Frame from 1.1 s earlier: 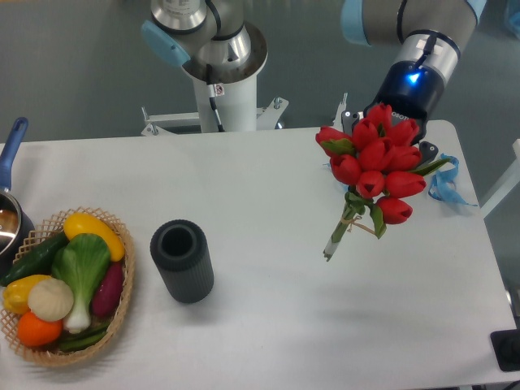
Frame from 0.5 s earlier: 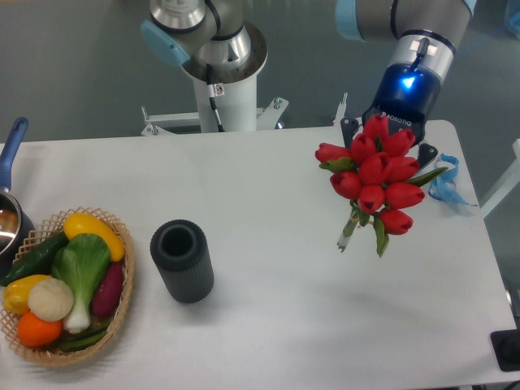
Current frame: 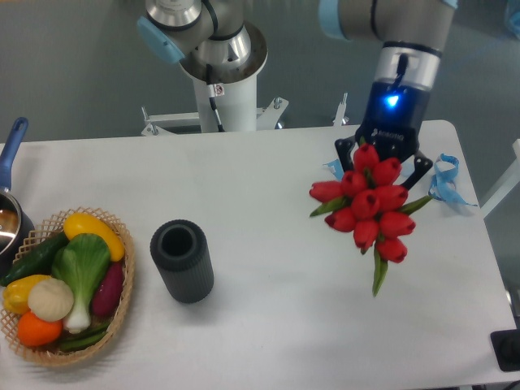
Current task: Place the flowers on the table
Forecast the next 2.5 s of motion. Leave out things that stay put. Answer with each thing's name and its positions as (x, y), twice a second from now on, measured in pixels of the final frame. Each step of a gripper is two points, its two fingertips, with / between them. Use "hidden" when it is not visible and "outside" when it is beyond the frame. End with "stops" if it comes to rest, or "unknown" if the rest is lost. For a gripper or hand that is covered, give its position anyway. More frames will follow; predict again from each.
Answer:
red tulip bouquet: (370, 205) (352, 237) (337, 264) (332, 279) (328, 291) (325, 299)
gripper: (376, 219)/(361, 214) (368, 236)/(355, 233) (356, 255)/(346, 250) (342, 282)/(333, 275) (350, 291)/(318, 268) (403, 287)/(356, 267)

